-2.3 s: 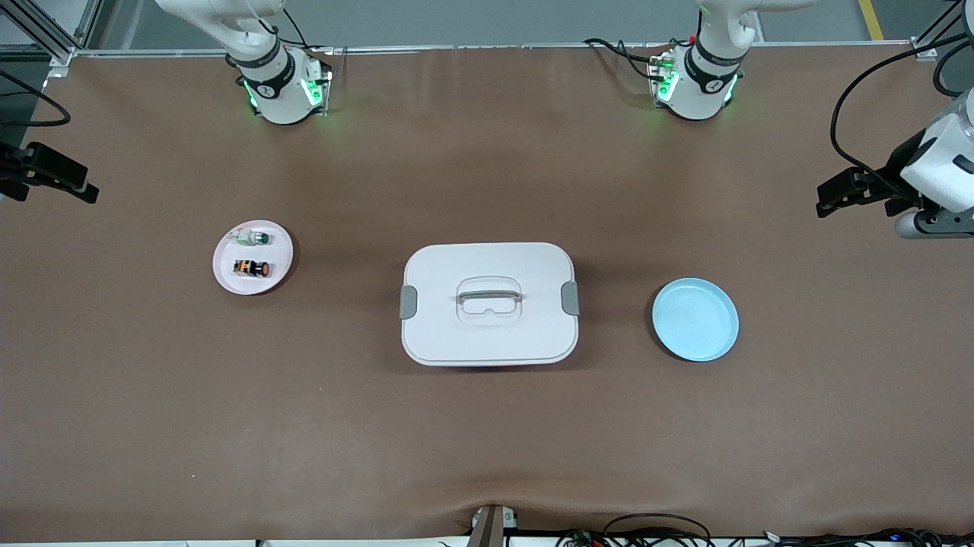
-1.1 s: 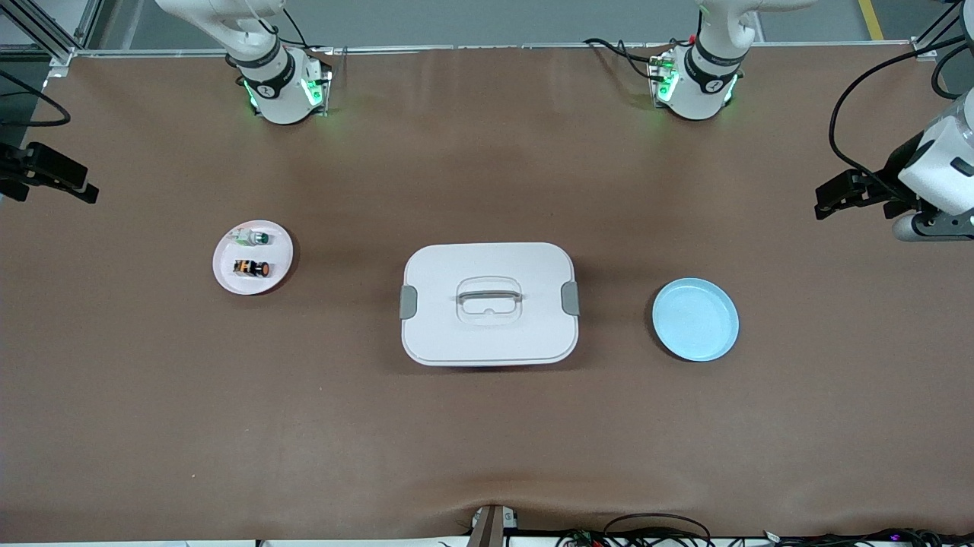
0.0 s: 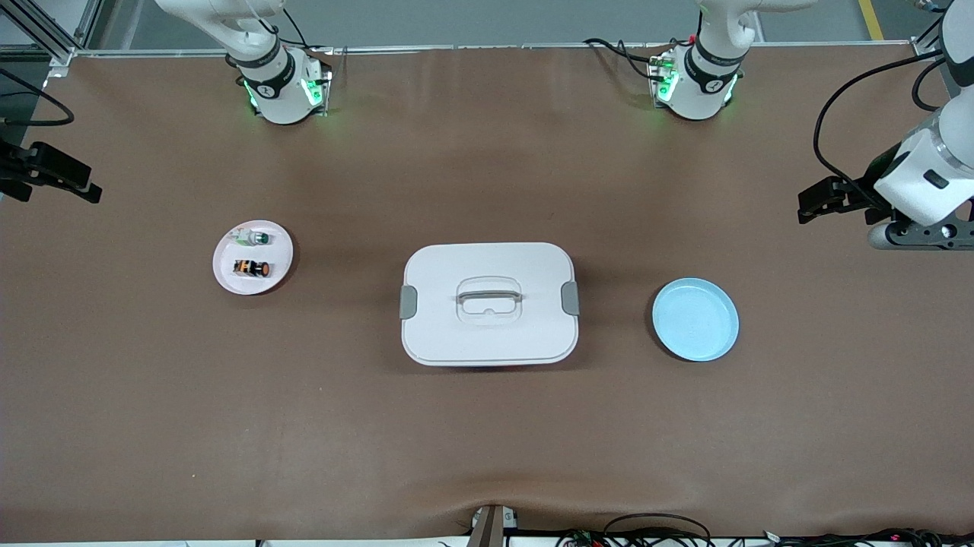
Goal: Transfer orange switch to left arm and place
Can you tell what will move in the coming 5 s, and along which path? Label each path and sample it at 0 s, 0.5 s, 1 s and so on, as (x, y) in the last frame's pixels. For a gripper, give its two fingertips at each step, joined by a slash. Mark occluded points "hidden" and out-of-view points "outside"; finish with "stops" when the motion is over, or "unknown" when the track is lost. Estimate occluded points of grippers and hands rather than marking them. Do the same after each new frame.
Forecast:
robot's left gripper: (802, 218)/(863, 219) (805, 219)/(866, 219) (803, 219)/(864, 219) (800, 219)/(860, 220) (789, 226)/(847, 227) (807, 229)/(859, 229) (814, 225)/(871, 226) (822, 209)/(885, 211) (824, 198)/(887, 199) stops
robot's right gripper: (33, 195)/(97, 197) (33, 195)/(98, 197) (34, 196)/(99, 197) (37, 202)/(103, 202) (35, 204)/(101, 204) (34, 204)/(100, 205) (29, 208)/(95, 208) (28, 207)/(94, 208) (25, 207)/(92, 208) (26, 207)/(92, 209) (90, 242)/(147, 243)

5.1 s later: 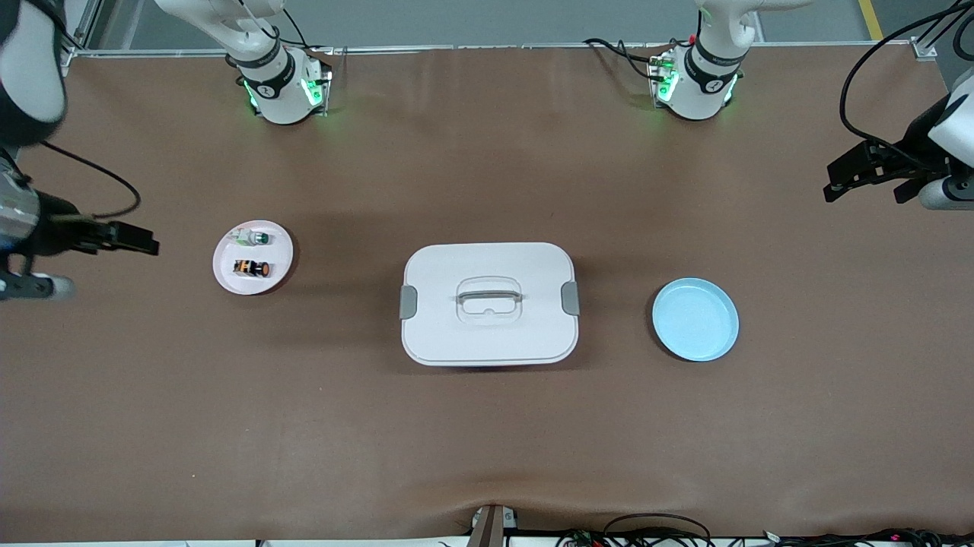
robot's left gripper: (828, 197)/(893, 198) (825, 199)/(889, 200) (802, 203)/(865, 207) (795, 205)/(857, 209) (792, 204)/(854, 208) (789, 205)/(851, 210) (787, 205)/(849, 210) (783, 206)/(844, 211) (772, 205)/(835, 211) (778, 206)/(842, 212) (744, 208)/(805, 207)
robot's right gripper: (102, 249)/(157, 250) (159, 264)/(208, 267) (200, 259)/(242, 262) (211, 258)/(251, 262) (208, 261)/(246, 266) (217, 265)/(254, 270) (223, 263)/(259, 267) (235, 264)/(271, 267) (235, 265)/(269, 269) (238, 267)/(265, 270) (242, 250)/(267, 256)

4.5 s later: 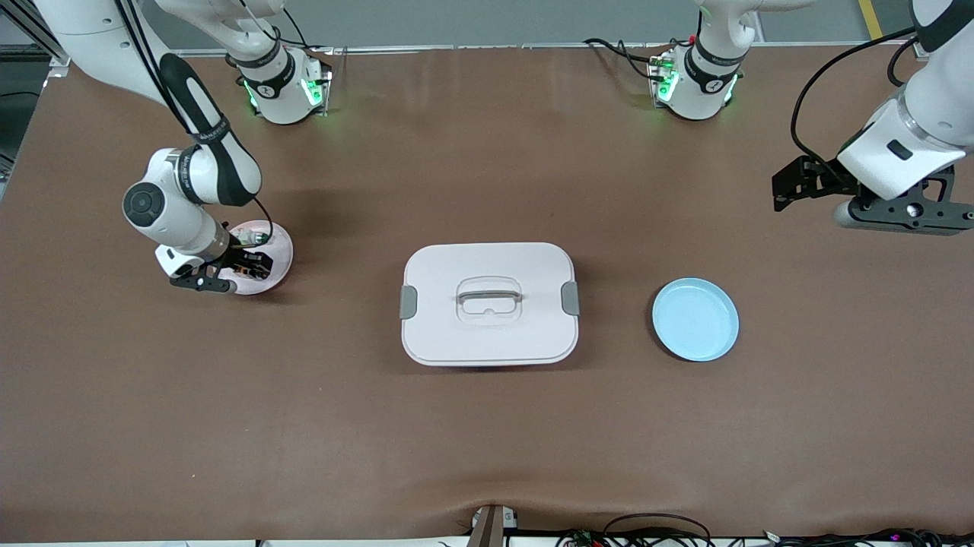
orange and black switch: (253, 269) (256, 255) (265, 245) (341, 223) (402, 219) (459, 247) (486, 248) (508, 246) (511, 246) (521, 251) (523, 253)
robot's left gripper: (778, 206)/(842, 212) (745, 208)/(806, 207) (696, 217)/(748, 220) (634, 224)/(681, 232) (581, 212)/(623, 224) (540, 215)/(579, 228) (518, 237)/(556, 247) (508, 241)/(546, 250) (509, 249)/(546, 260) (503, 250)/(541, 262) (507, 256)/(529, 263)
robot's right gripper: (238, 267)/(265, 270) (241, 250)/(267, 257) (256, 233)/(278, 246) (336, 206)/(360, 229) (403, 204)/(423, 235) (465, 238)/(478, 275) (492, 232)/(502, 270) (517, 236)/(525, 275) (522, 237)/(527, 277) (535, 242)/(537, 283) (536, 245)/(537, 286)

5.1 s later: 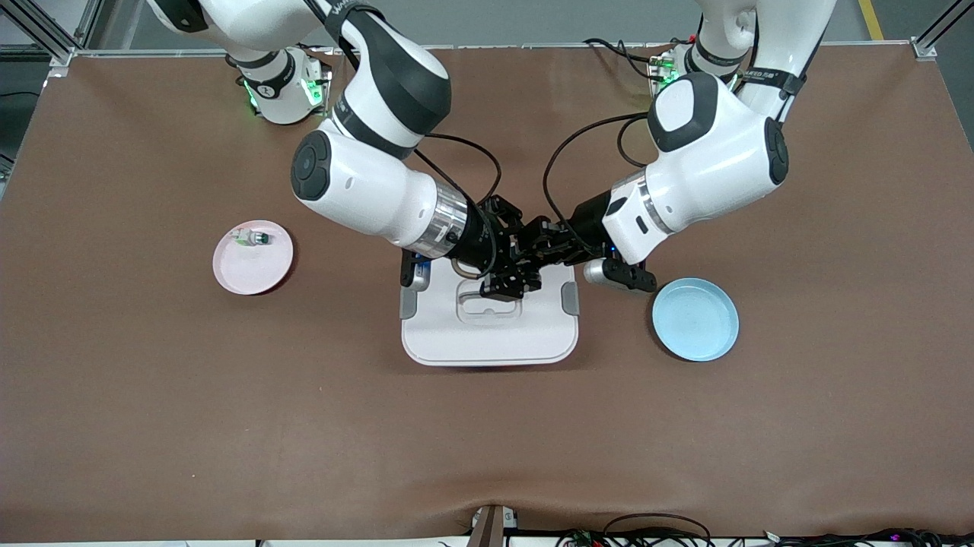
orange and black switch: (524, 254) (524, 254) (525, 255) (534, 266) (579, 253) (649, 240) (712, 250) (776, 259) (757, 276) (733, 286) (716, 293)
robot's left gripper: (507, 257)/(529, 263) (509, 258)/(525, 263) (509, 259)/(525, 264) (512, 261)/(529, 266) (553, 253)/(571, 259) (645, 186)/(666, 193) (748, 206)/(771, 205) (771, 261)/(785, 247) (749, 293)/(752, 274) (725, 297)/(724, 278) (705, 300)/(704, 283)
robot's right gripper: (536, 245)/(537, 286) (537, 245)/(538, 286) (537, 245)/(538, 287) (531, 242)/(532, 297) (490, 252)/(495, 307) (416, 249)/(438, 297) (311, 254)/(346, 289) (216, 257)/(263, 271) (143, 257)/(202, 258) (74, 251)/(134, 255) (35, 226)/(100, 235)

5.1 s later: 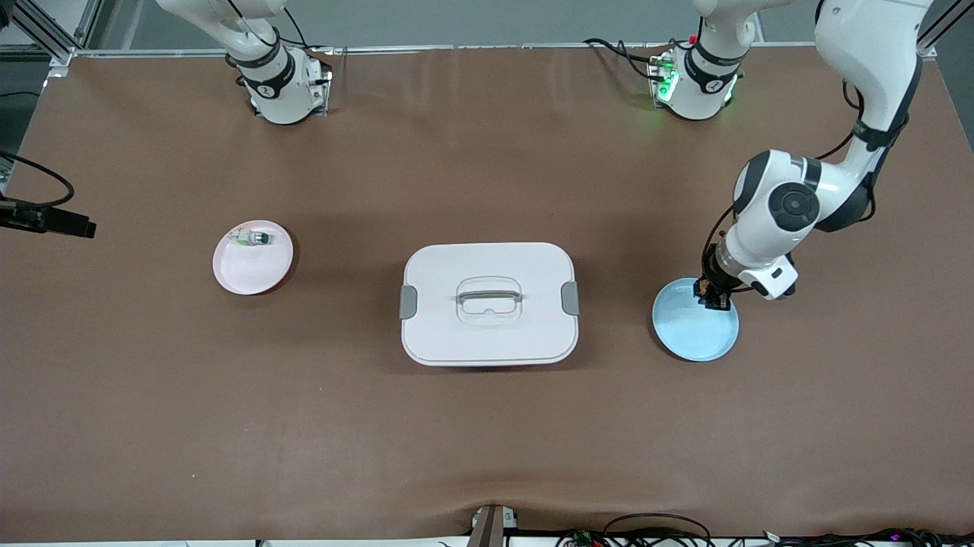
orange and black switch: (711, 295) (703, 311) stops
robot's left gripper: (703, 303)/(701, 286) (697, 318)/(695, 302) (698, 321)/(697, 305) (702, 332)/(698, 303) (712, 349)/(702, 311) (716, 354)/(706, 315) (716, 357)/(711, 317) (714, 336)/(735, 303) (716, 324)/(756, 313) (734, 319)/(780, 317) (774, 288)/(829, 288)
robot's right gripper: (24, 219)/(91, 230) (29, 223)/(94, 236) (33, 217)/(94, 229) (28, 215)/(90, 227) (31, 205)/(92, 217) (47, 193)/(106, 204) (47, 192)/(106, 203) (54, 190)/(112, 199) stops

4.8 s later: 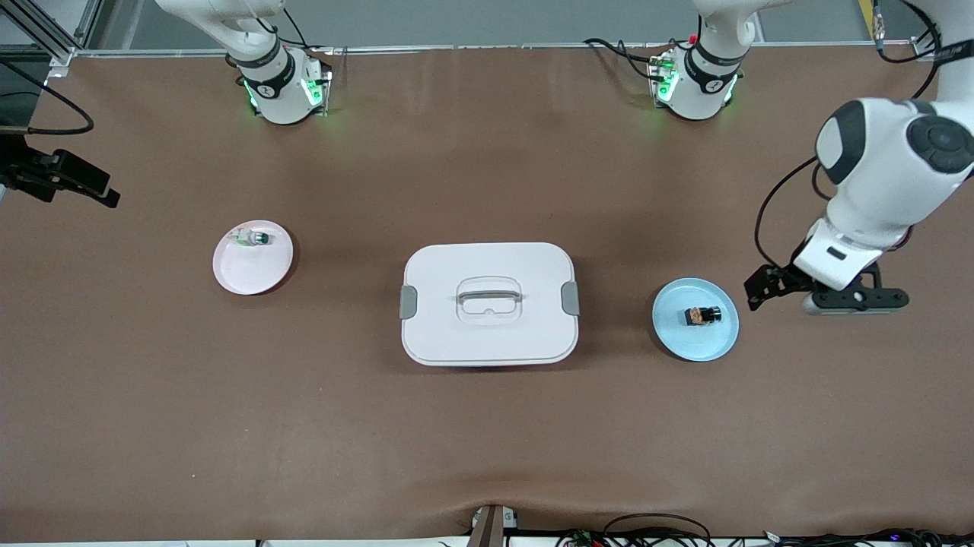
robot's left gripper: (753, 307)/(804, 306) (798, 269)/(856, 268) (809, 252)/(870, 250) (816, 253)/(879, 251) (811, 256)/(874, 254) (813, 234)/(872, 232) (811, 211)/(870, 209) (822, 189)/(883, 187) stops

